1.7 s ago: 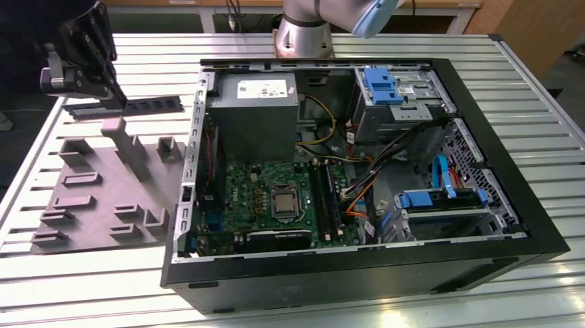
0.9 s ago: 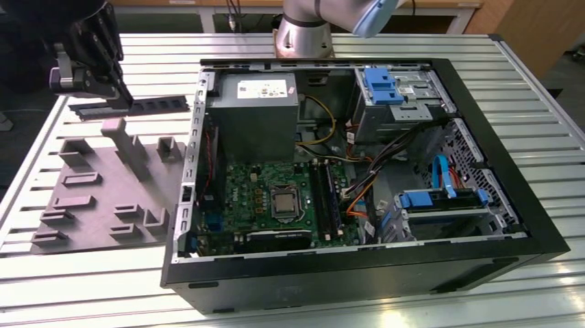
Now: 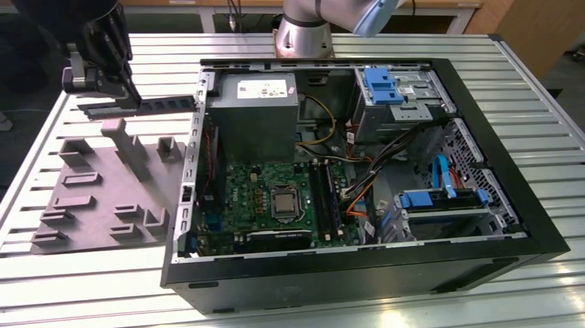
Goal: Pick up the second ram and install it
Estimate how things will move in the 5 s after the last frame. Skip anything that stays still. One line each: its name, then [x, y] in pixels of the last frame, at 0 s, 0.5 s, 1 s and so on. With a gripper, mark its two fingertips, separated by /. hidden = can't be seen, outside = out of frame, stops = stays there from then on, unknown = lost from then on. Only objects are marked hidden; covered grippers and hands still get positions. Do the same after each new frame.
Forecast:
dark blue RAM stick: [138, 108] [142, 108] [146, 108] [150, 107] [154, 107] [158, 107] [162, 107] [166, 107] [171, 107] [176, 107] [182, 106]
gripper: [132, 109]/[132, 111] [136, 109]/[136, 110] [140, 109]/[140, 110] [145, 109]/[144, 110] [148, 109]/[148, 110] [152, 109]/[152, 110] [157, 108]/[157, 110] [161, 108]/[161, 110] [166, 108]/[166, 110] [171, 108]/[171, 109] [177, 108]/[176, 109]

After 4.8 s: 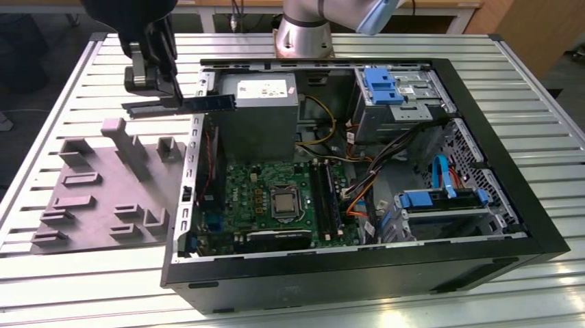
dark blue RAM stick: [179, 107] [186, 106] [190, 106] [195, 106] [199, 106] [204, 105] [209, 105] [214, 105] [220, 105] [225, 105] [229, 105]
gripper: [174, 108]/[174, 109] [180, 108]/[180, 109] [185, 107]/[185, 109] [190, 107]/[190, 109] [194, 107]/[194, 109] [199, 107]/[199, 108] [204, 107]/[203, 108] [209, 107]/[209, 108] [214, 107]/[214, 108] [219, 106]/[219, 108] [223, 106]/[223, 108]

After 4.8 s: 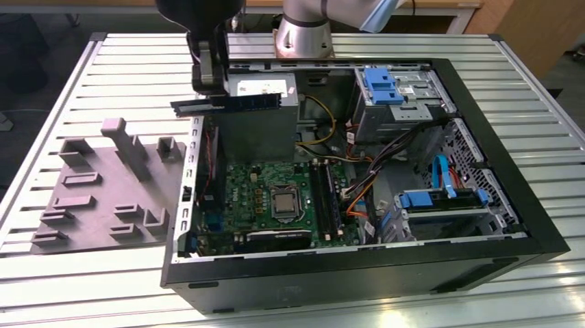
dark blue RAM stick: [227, 105] [231, 105] [236, 105] [240, 105] [244, 105] [250, 104] [256, 104] [262, 104] [268, 104] [273, 104] [278, 105]
gripper: [221, 106]/[221, 108] [226, 106]/[226, 108] [230, 106]/[230, 107] [235, 106]/[235, 107] [239, 106]/[239, 107] [245, 105]/[245, 107] [252, 105]/[253, 107] [258, 105]/[259, 106] [263, 105]/[263, 106] [268, 105]/[268, 106] [274, 105]/[274, 106]

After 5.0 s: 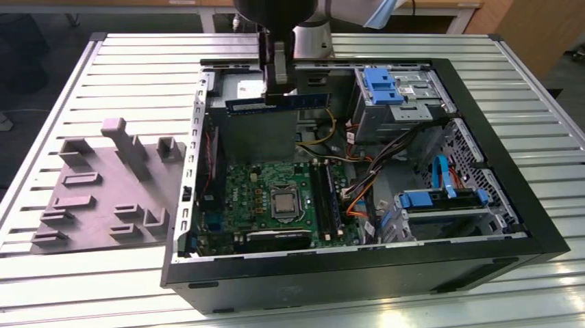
dark blue RAM stick: [278, 105] [283, 105] [286, 105] [287, 105] [287, 106] [289, 108] [290, 110] [291, 111] stops
gripper: [274, 105]/[274, 106] [280, 105]/[280, 106] [282, 105]/[282, 106] [282, 105]/[282, 106] [282, 107]/[282, 109] [283, 109]/[283, 110] [286, 110]/[286, 112] [286, 112]/[287, 113] [287, 114]/[287, 115] stops

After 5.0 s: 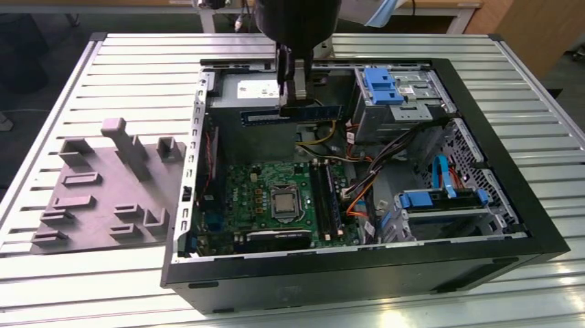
dark blue RAM stick: [292, 116] [292, 117] [292, 118] [292, 120] [292, 121] [292, 123] [292, 125] stops
gripper: [287, 116]/[288, 118] [288, 118]/[288, 119] [288, 119]/[288, 120] [288, 120]/[288, 121] [288, 122]/[288, 123] [287, 123]/[288, 125] [287, 125]/[288, 126] stops

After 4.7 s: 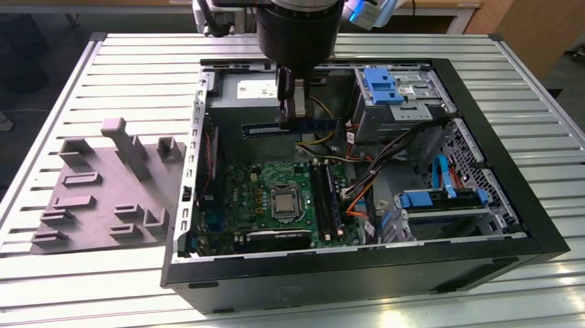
dark blue RAM stick: [292, 128] [292, 130] [292, 131] [292, 132] [292, 133] [292, 134] [292, 136] [292, 137] [292, 139] stops
gripper: [288, 129]/[288, 130] [288, 130]/[288, 131] [288, 131]/[288, 132] [288, 132]/[288, 134] [288, 134]/[288, 135] [288, 135]/[288, 136] [288, 136]/[288, 137] [288, 138]/[288, 139] [287, 140]/[288, 141] stops

